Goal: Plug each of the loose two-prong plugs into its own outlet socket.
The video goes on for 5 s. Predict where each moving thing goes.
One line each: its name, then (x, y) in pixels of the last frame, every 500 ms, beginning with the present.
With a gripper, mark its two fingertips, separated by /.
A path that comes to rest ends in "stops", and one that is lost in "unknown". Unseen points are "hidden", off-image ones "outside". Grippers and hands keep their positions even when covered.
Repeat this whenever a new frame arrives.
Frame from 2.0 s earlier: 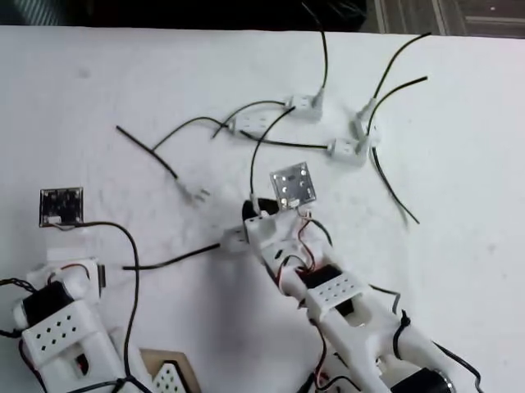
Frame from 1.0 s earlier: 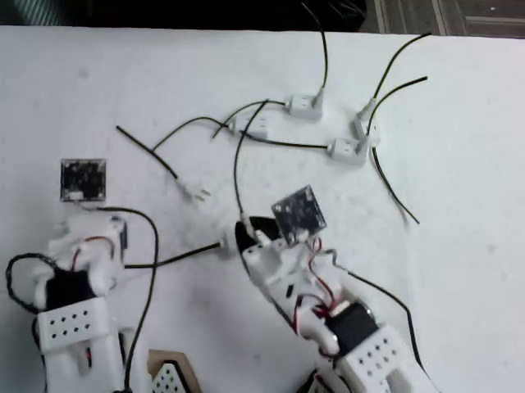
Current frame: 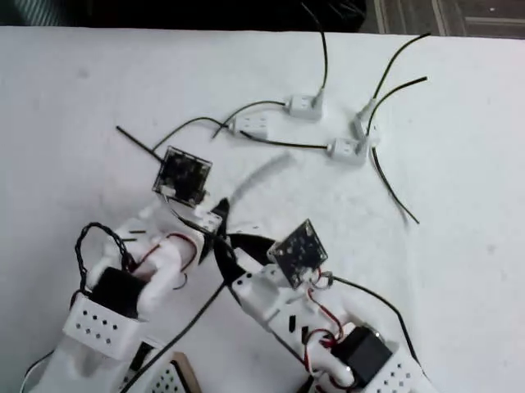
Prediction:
white two-prong plug with long cord: (229, 246) (232, 250) (243, 244) (260, 233) hidden hidden hidden hidden hidden hidden hidden
white outlet socket with black cord: (242, 236) (242, 236) (242, 236) (242, 236) (242, 236) (242, 237) (241, 238) (236, 248) (231, 256) (231, 257) (247, 238)
left gripper: (226, 197)/(221, 200) (233, 203)/(228, 205) (184, 199)/(178, 201) (115, 206)/(108, 207) (100, 218)/(93, 219) stops
right gripper: (215, 242)/(226, 234) (219, 246)/(229, 239) (232, 238)/(242, 232) (250, 222)/(260, 217) (249, 214)/(259, 210) (249, 219)/(259, 215) (249, 224)/(259, 220) (242, 234)/(252, 228) (235, 243)/(245, 237) (233, 246)/(243, 239) (251, 227)/(261, 222)

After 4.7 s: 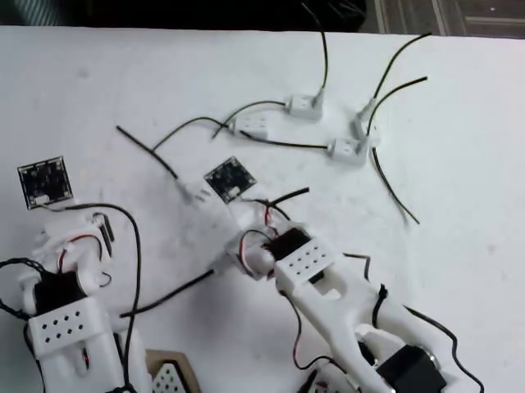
white outlet socket with black cord: (231, 257) (258, 226) (286, 194) (303, 175) stops
white outlet socket with curved cord: (249, 126) (249, 126) (249, 126) (249, 126) (249, 126) (249, 126) (249, 126) (249, 126) (247, 129) (245, 132) (229, 177)
left gripper: (100, 218)/(93, 219) (100, 218)/(93, 219) (100, 218)/(93, 219) (106, 212)/(96, 211) (121, 199)/(103, 192) (138, 182)/(121, 172) (155, 166)/(139, 153) (172, 149)/(157, 133) (168, 148)/(158, 138) (164, 148)/(158, 142) (152, 202)/(146, 197)
right gripper: (233, 246)/(243, 239) (263, 215)/(273, 210) (293, 185)/(303, 181) (313, 176)/(325, 174) (317, 202)/(335, 201) (317, 205)/(334, 203) (316, 207)/(333, 206) stops

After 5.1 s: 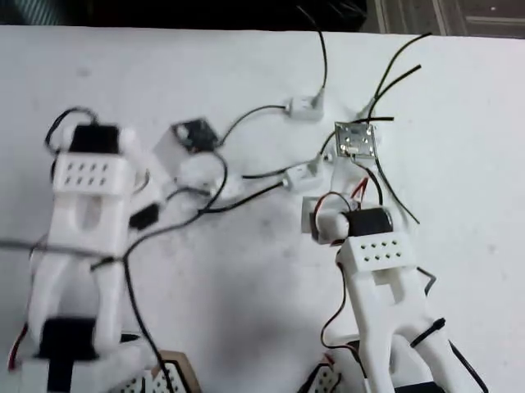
white outlet socket with black cord: (303, 175) (304, 176) (310, 192) (310, 192) (310, 192) (310, 192) (310, 192) (310, 192) hidden hidden hidden
white outlet socket with curved cord: (226, 188) (196, 232) (183, 249) stops
left gripper: (149, 215)/(144, 210) (98, 287)/(94, 282) (92, 310)/(81, 298) (135, 283)/(120, 261) (180, 273)/(167, 249) (176, 262)/(161, 240) (178, 260)/(160, 240) (174, 263)/(153, 244) (149, 271)/(125, 258) (123, 280)/(96, 272) (113, 283)/(84, 278)
right gripper: (315, 210)/(332, 209) (315, 210)/(332, 209) (315, 210)/(332, 209) (315, 210)/(332, 209) (315, 210)/(332, 209) (315, 211)/(332, 210) (315, 211)/(332, 210) (308, 212)/(325, 210) (275, 213)/(291, 206) (241, 215)/(256, 202) (217, 211)/(230, 198)

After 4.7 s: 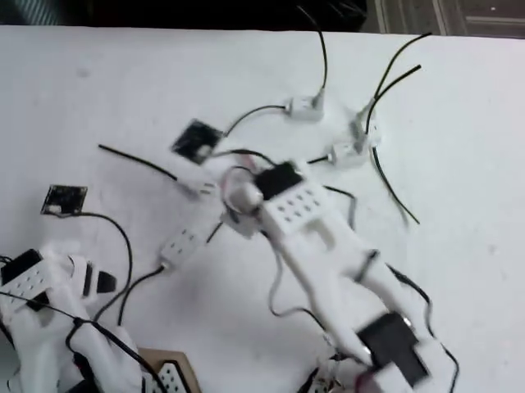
white two-prong plug with black cord: (195, 188) (190, 189) (185, 191) (191, 187) (220, 181) (241, 183) hidden hidden hidden hidden hidden
right gripper: (228, 215)/(242, 201) (209, 208)/(222, 196) (191, 201)/(202, 191) (189, 192)/(198, 183) (217, 186)/(226, 179) (254, 214)/(263, 208) (278, 263)/(288, 257) (275, 266)/(284, 260) (267, 256)/(276, 250) (260, 248)/(269, 242) (246, 252)/(255, 246)

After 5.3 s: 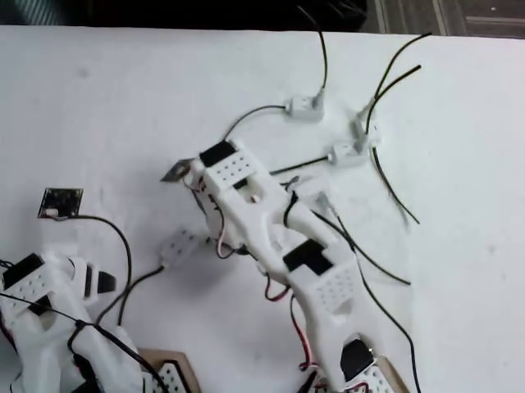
left gripper: (114, 283)/(84, 278) (114, 283)/(84, 278) (114, 283)/(84, 278) (114, 283)/(84, 278) (114, 283)/(84, 278) (114, 283)/(84, 278) (114, 283)/(84, 278) (114, 283)/(84, 278) (114, 283)/(84, 278) (114, 283)/(84, 278) (118, 252)/(89, 249)
right gripper: (242, 255)/(251, 248) (252, 241)/(261, 234) (252, 245)/(261, 238) (252, 248)/(261, 242) (251, 251)/(260, 245) (248, 250)/(257, 243) (244, 250)/(253, 242) (206, 242)/(215, 234) (185, 236)/(194, 228) (164, 229)/(172, 222) (165, 225)/(173, 219)

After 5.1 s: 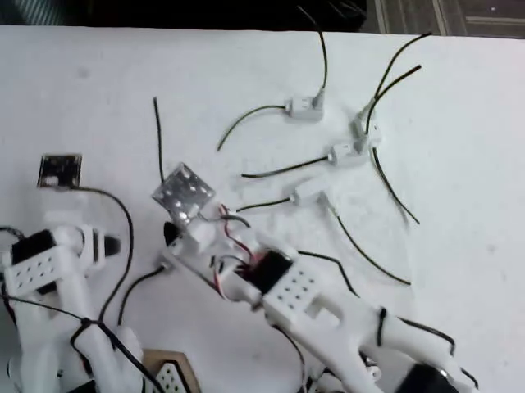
white two-prong plug with black cord: (174, 227) (187, 230) (189, 231) (187, 231) (185, 232) hidden hidden hidden hidden hidden hidden
left gripper: (119, 245)/(90, 242) (157, 206)/(129, 203) (187, 220)/(159, 213) (159, 230)/(131, 226) (112, 233)/(84, 238) (105, 254)/(78, 260) stops
right gripper: (166, 224)/(175, 219) (175, 229)/(185, 222) (177, 230)/(186, 224) (176, 233)/(185, 226) (174, 236)/(183, 228) (172, 235)/(181, 227) (175, 232)/(184, 223) (170, 230)/(179, 222) (173, 233)/(182, 225) stops

